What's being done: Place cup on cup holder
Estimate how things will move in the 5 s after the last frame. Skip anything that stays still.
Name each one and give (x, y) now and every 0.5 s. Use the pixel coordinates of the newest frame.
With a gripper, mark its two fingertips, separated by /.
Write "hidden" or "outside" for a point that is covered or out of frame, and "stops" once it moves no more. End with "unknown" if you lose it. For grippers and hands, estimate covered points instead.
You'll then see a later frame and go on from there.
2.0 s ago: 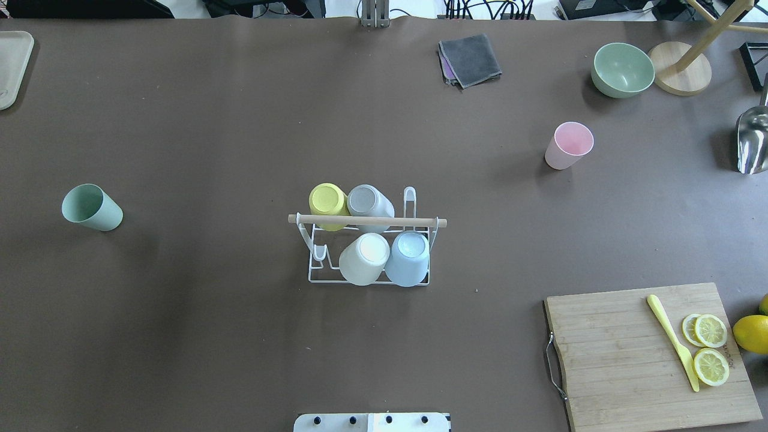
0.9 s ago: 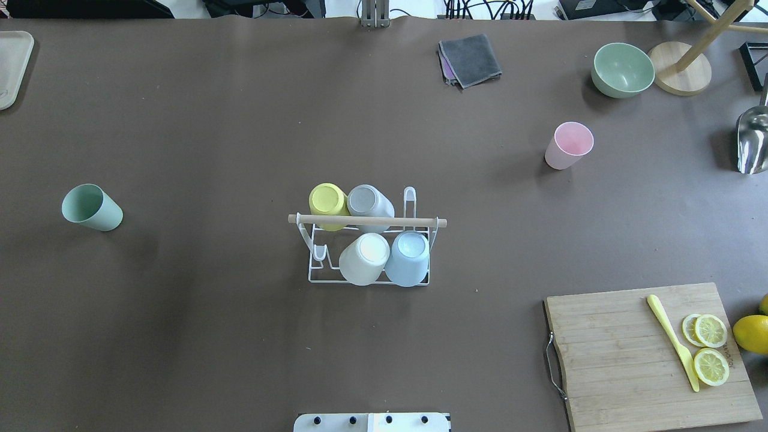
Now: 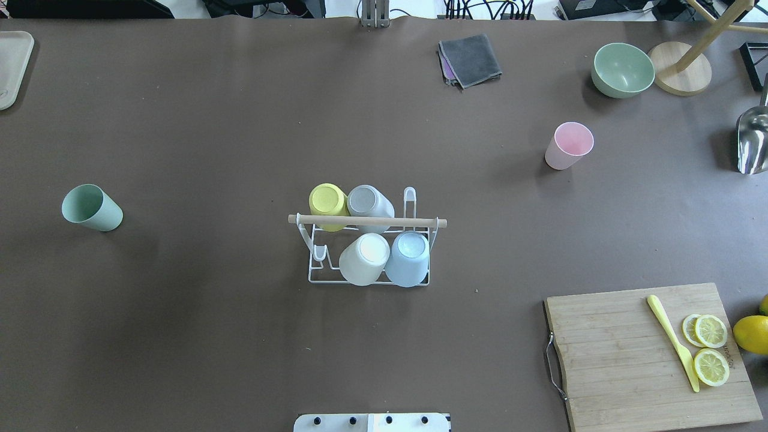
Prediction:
robot's left gripper: outside outside (34, 125)/(81, 147) (50, 129)/(90, 158) (72, 145)/(106, 174) (88, 161)/(119, 191) (86, 167)/(112, 200) (90, 184)/(114, 214) (85, 188)/(107, 219) (84, 193)/(105, 225) (77, 196)/(96, 227)
robot's right gripper: outside outside outside outside outside (705, 109)/(754, 106) (640, 90)/(686, 84) (570, 80)/(613, 73) (560, 88)/(598, 81) (554, 87)/(591, 83) (541, 105)/(579, 100)

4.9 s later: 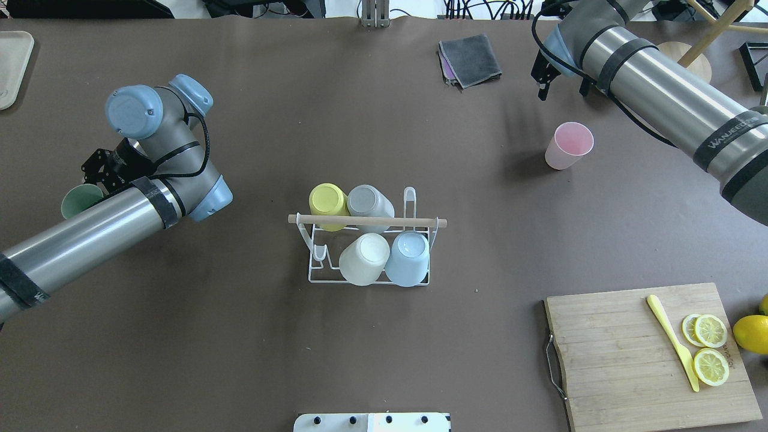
mint green cup: (92, 208) (92, 208) (90, 208) (90, 208) (88, 207) (82, 197) (87, 168) (100, 148) (111, 138) (122, 128) (175, 147)
pink cup: (569, 145) (570, 145) (574, 147) (578, 148) (578, 148) (578, 148) (579, 148) (579, 149) (579, 148) (580, 144) (584, 122)
robot's left gripper: (80, 196)/(99, 228) (74, 196)/(91, 227) (73, 199)/(88, 228) (74, 199)/(88, 229) (73, 200)/(86, 228) (64, 181)/(75, 207) (60, 156)/(78, 183) (91, 157)/(116, 182) (113, 143)/(139, 166) (127, 123)/(150, 146) (191, 136)/(214, 160)
robot's right gripper: (543, 100)/(581, 96) (540, 126)/(578, 121) (553, 147)/(588, 140) (554, 151)/(589, 143) (551, 158)/(585, 150) (557, 162)/(591, 153) (556, 165)/(590, 156) (553, 166)/(587, 157) (553, 165)/(587, 155) (562, 162)/(587, 153) (563, 142)/(587, 132)

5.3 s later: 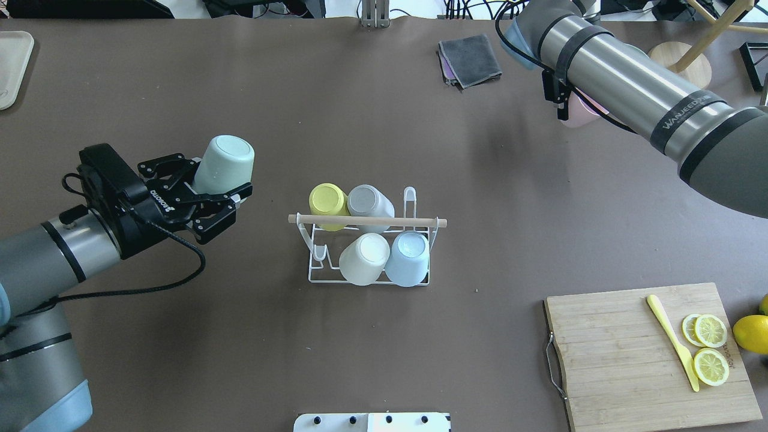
mint green cup: (223, 170) (255, 198) (281, 219) (304, 235) (309, 233) (313, 236) (314, 238) (316, 241) (319, 247) (321, 252) (323, 254)
pink cup: (584, 104) (584, 80) (574, 72) (559, 74) (538, 70) (504, 67) (468, 73) (446, 94) (435, 121) (423, 148) (416, 162)
robot's left gripper: (225, 159)/(250, 185) (246, 185)/(275, 213) (291, 210)/(321, 237) (300, 220)/(330, 246) (303, 217)/(333, 241) (306, 222)/(336, 244) (309, 225)/(339, 246) (303, 223)/(341, 250) (299, 219)/(343, 250) (277, 193)/(323, 226) (245, 155)/(288, 185)
robot's right gripper: (564, 122)/(588, 112) (561, 91)/(586, 80) (554, 87)/(580, 75) (531, 87)/(557, 75) (507, 73)/(533, 63) (476, 68)/(500, 56) (440, 73)/(462, 57) (419, 91)/(439, 72) (400, 118)/(418, 97) (396, 155)/(410, 131) (395, 159)/(409, 134)

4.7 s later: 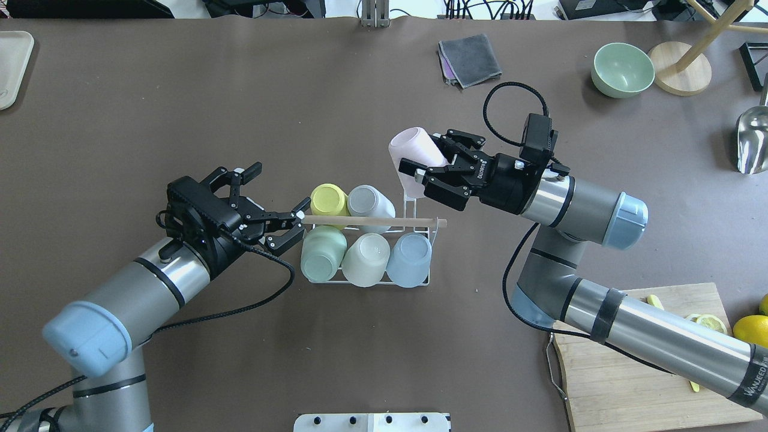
pink cup: (418, 161) (414, 163) (410, 165) (407, 168) (407, 176) (410, 183) (412, 185) (412, 186) (410, 203) stops
robot's left gripper: (264, 169)/(309, 201) (216, 154)/(260, 179) (140, 156)/(186, 170) (37, 164)/(87, 168) outside outside outside outside outside outside outside
robot's right gripper: (398, 161)/(411, 137) (386, 153)/(401, 129) (381, 159)/(397, 135) (386, 169)/(400, 145) (385, 177)/(398, 152) (392, 186)/(404, 161) (393, 187)/(406, 162) (392, 187)/(405, 162) (394, 192)/(410, 158) (397, 183)/(414, 149) (417, 116)/(439, 85)

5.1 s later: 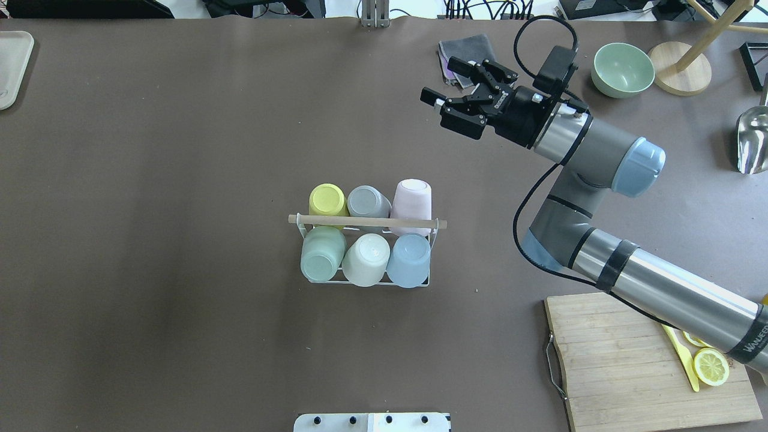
robot's right gripper: (421, 92)/(446, 63) (453, 55)/(490, 36) (515, 88)/(557, 75) (603, 118)/(650, 114) (695, 168)/(746, 168) outside outside outside stops

